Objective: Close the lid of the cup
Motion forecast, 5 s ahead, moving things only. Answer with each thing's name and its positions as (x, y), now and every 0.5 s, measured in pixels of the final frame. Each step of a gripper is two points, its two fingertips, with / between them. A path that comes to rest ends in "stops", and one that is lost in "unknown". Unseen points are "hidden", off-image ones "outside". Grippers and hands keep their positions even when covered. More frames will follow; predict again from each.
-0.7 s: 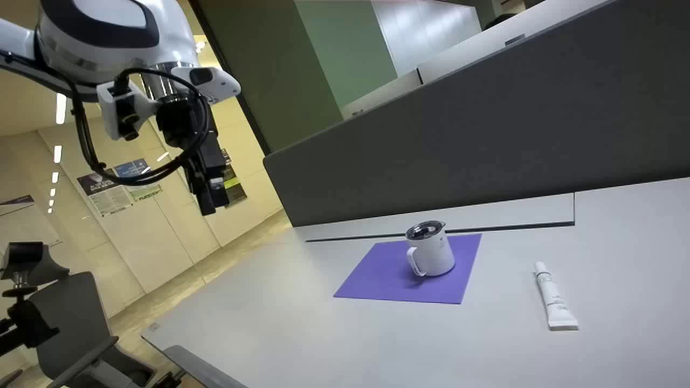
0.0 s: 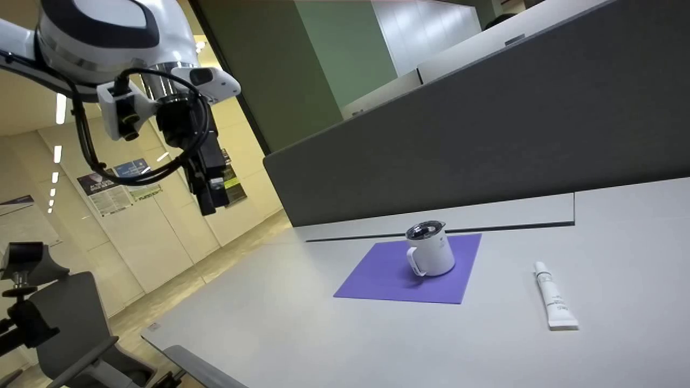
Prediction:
gripper: (223, 205)/(211, 213) (247, 185)/(229, 204) (332, 143)/(315, 162) (374, 144)/(372, 146) (368, 147)/(367, 147) (367, 147)/(367, 147) (397, 157)/(397, 157) (412, 187)/(412, 187) (416, 203)/(416, 203) (416, 202)/(416, 203) (421, 212)/(420, 212)

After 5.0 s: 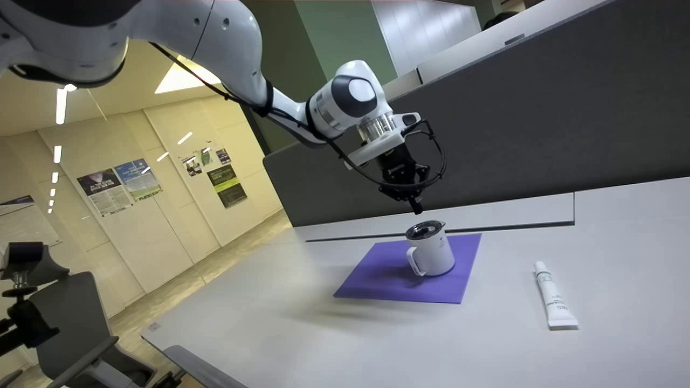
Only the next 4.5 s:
gripper: (421, 212)/(420, 212) (423, 223)/(422, 223) (428, 229)/(428, 229) (430, 228)/(430, 228) (429, 228)/(429, 228) (427, 229)/(427, 229) (424, 229)/(424, 229) (423, 218)/(423, 218) (418, 185)/(407, 189) (425, 172)/(395, 184)

